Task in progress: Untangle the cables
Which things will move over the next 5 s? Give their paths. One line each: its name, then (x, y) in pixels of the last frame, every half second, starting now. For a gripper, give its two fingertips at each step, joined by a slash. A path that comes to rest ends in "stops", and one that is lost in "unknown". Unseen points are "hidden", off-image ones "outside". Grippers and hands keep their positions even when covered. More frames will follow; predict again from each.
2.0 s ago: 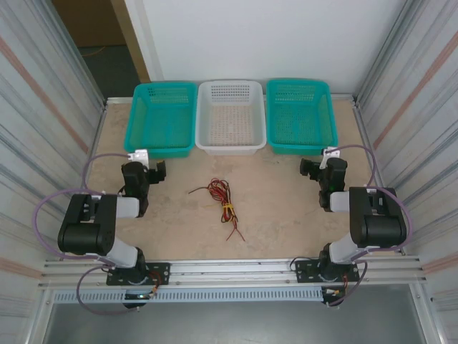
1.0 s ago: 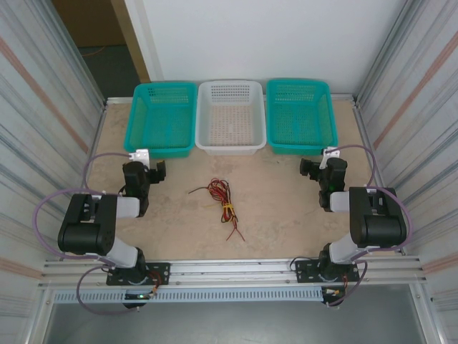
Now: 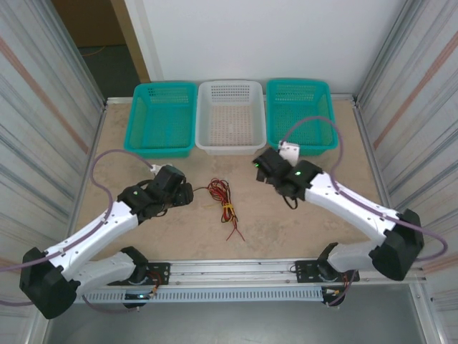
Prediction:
bundle of red, black and yellow cables: (223, 200) (223, 200) (223, 200) (224, 194) (223, 188) (219, 189) (216, 190) (210, 189) (202, 186) stops
yellow cable: (228, 206) (228, 206) (228, 206) (229, 200) (227, 192) (223, 193) (219, 194) (213, 193) (206, 190) stops
red cable: (222, 196) (222, 196) (222, 196) (222, 191) (220, 185) (217, 186) (213, 187) (208, 186) (200, 183) stops
black cable: (223, 200) (223, 200) (223, 200) (224, 194) (223, 187) (219, 187) (215, 188) (210, 187) (202, 183) stops
robot's left gripper: (167, 195)/(187, 191) (174, 190)/(193, 185) (173, 195)/(192, 189) (183, 192)/(204, 183) (199, 189)/(214, 176) (205, 190)/(216, 179) (208, 188)/(216, 178) (212, 185)/(216, 181) (199, 176)/(204, 173) stops
robot's right gripper: (269, 169)/(297, 173) (227, 204)/(247, 198) (227, 205)/(232, 203) (234, 200)/(235, 200) (233, 191)/(233, 190) (226, 193)/(227, 193) (223, 194)/(224, 194) (223, 193)/(224, 192) (222, 191)/(242, 179) (217, 194)/(227, 189) (219, 194)/(223, 192)

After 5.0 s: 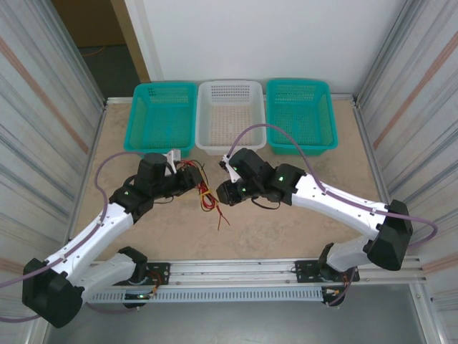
bundle of red, black and yellow cables: (201, 186) (211, 175) (215, 167) (216, 178) (213, 183) (210, 182) (210, 176) (209, 165) (205, 167) (202, 170) (194, 170)
yellow cable: (205, 192) (218, 180) (224, 171) (223, 179) (217, 183) (216, 185) (217, 179) (216, 169) (214, 168) (212, 166) (223, 161)
red cable: (200, 183) (209, 173) (213, 165) (215, 176) (212, 181) (207, 179) (207, 173) (207, 162) (203, 164) (199, 166) (191, 167)
black cable: (201, 183) (210, 172) (214, 163) (215, 174) (211, 179) (208, 178) (208, 172) (208, 160) (204, 163) (200, 165) (192, 166)
robot's left gripper: (199, 179)/(204, 176) (202, 176)/(208, 174) (210, 167)/(215, 166) (204, 178)/(214, 170) (208, 183)/(216, 174) (210, 175)/(212, 173) (209, 170)/(210, 168) (211, 147)/(211, 145) (194, 134)/(195, 132) (196, 159)/(198, 158) (201, 154)/(203, 154)
robot's right gripper: (219, 194)/(223, 192) (227, 185)/(227, 185) (240, 168)/(240, 168) (229, 181)/(229, 180) (223, 182)/(223, 181) (222, 185)/(223, 184) (242, 172)/(242, 172) (230, 183)/(231, 183) (223, 190)/(223, 190) (243, 136)/(243, 136) (240, 164)/(240, 164)

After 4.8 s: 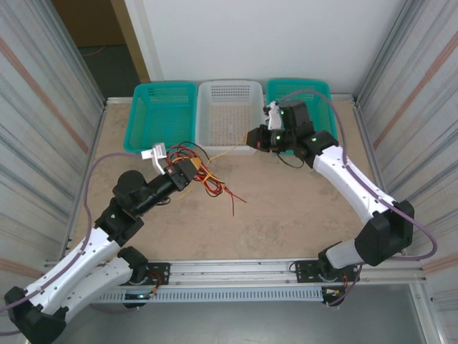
bundle of red, black and yellow cables: (200, 171) (185, 169) (170, 167) (170, 168) (192, 173) (213, 178) (226, 181) stops
yellow cable: (210, 166) (242, 154) (273, 142) (292, 130) (294, 116) (295, 103) (297, 96) (301, 108) (302, 115) hidden hidden
red cable: (197, 168) (183, 167) (169, 166) (169, 166) (191, 170) (214, 174) (227, 176) stops
black cable: (198, 167) (183, 165) (168, 164) (168, 165) (189, 169) (211, 174) (223, 177) stops
robot's left gripper: (199, 162)/(200, 161) (192, 135)/(194, 134) (164, 143)/(166, 141) (152, 174)/(154, 172) (189, 190)/(191, 188) (198, 185)/(217, 175) (177, 201)/(196, 193) (181, 206)/(200, 199) (179, 204)/(194, 198) (181, 207)/(195, 201) (183, 209)/(196, 203)
robot's right gripper: (246, 139)/(246, 139) (234, 189)/(235, 189) (275, 165)/(275, 165) (330, 128)/(331, 129) (343, 111)/(343, 112) (338, 96)/(338, 97) (319, 102)/(322, 106) (324, 112)/(331, 120) (330, 103)/(341, 112) (289, 112)/(303, 115) (288, 109)/(298, 110)

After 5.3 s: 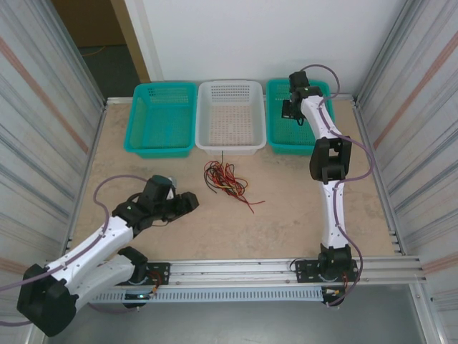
yellow cable: hidden (301, 104) (300, 119) (299, 130) (298, 130) (296, 129) (299, 128) (306, 125) stops
robot's left gripper: (185, 209)/(197, 203) (191, 205)/(203, 198) (189, 205)/(204, 197) (189, 203)/(202, 196) (197, 203)/(211, 195) (198, 202)/(212, 194) (189, 196)/(204, 186) (182, 198)/(196, 189) (180, 206)/(193, 197) stops
robot's right gripper: (291, 115)/(292, 115) (299, 92)/(299, 92) (286, 99)/(298, 100) (286, 102)/(290, 103) (277, 124)/(281, 125) (272, 122)/(277, 123) (275, 116)/(286, 118) (229, 180)/(244, 177) (218, 184)/(230, 179) (219, 176)/(229, 172) (223, 175)/(224, 175)

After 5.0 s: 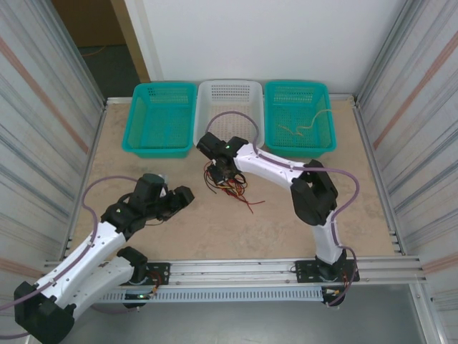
bundle of red, black and yellow cables: (226, 181) (227, 181) (227, 182) (227, 182) (227, 182) (227, 182) (227, 182) (227, 188) (227, 197) stops
red cable: (227, 176) (227, 163) (227, 140) (227, 133) (240, 102) (237, 125) stops
black cable: (223, 177) (223, 177) (223, 177) (223, 177) (223, 177) (223, 177) (223, 177) (224, 183) (225, 192) stops
robot's left gripper: (180, 206)/(193, 197) (189, 179)/(201, 171) (211, 162)/(223, 160) (221, 153)/(232, 154) (191, 190)/(204, 186) (185, 200)/(200, 194) (184, 197)/(198, 190) (183, 198)/(196, 191) stops
robot's right gripper: (223, 175)/(224, 175) (221, 157)/(222, 156) (224, 131)/(225, 131) (231, 122)/(231, 121) (244, 78)/(245, 78) (233, 85)/(244, 88) (227, 162)/(242, 161) (227, 190)/(233, 189) (221, 208)/(226, 207) (216, 181)/(230, 177) (218, 182)/(219, 182)

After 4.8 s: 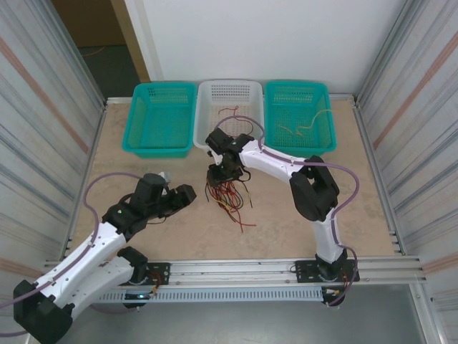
bundle of red, black and yellow cables: (227, 197) (227, 199) (225, 206) (218, 205) (218, 200) (222, 199) stops
black cable: (225, 192) (225, 192) (225, 188) (226, 175) (229, 158) (228, 144) (214, 131) (187, 100) (167, 85) (176, 114) (176, 128)
robot's left gripper: (182, 201)/(195, 194) (185, 200)/(197, 193) (213, 175)/(223, 175) (224, 159)/(236, 162) (235, 144)/(236, 145) (224, 124)/(224, 124) (217, 114)/(217, 114) (172, 77)/(172, 77) (158, 70)/(158, 70) (158, 89)/(171, 81) (184, 126)/(199, 117)
robot's right gripper: (214, 183)/(224, 180) (223, 179)/(224, 179) (228, 149)/(229, 149) (234, 129)/(234, 129) (236, 114)/(237, 114) (235, 156)/(250, 160) (228, 187)/(238, 189) (240, 188)/(248, 191) (234, 182)/(244, 185) (235, 182)/(245, 185) (239, 183)/(248, 185)

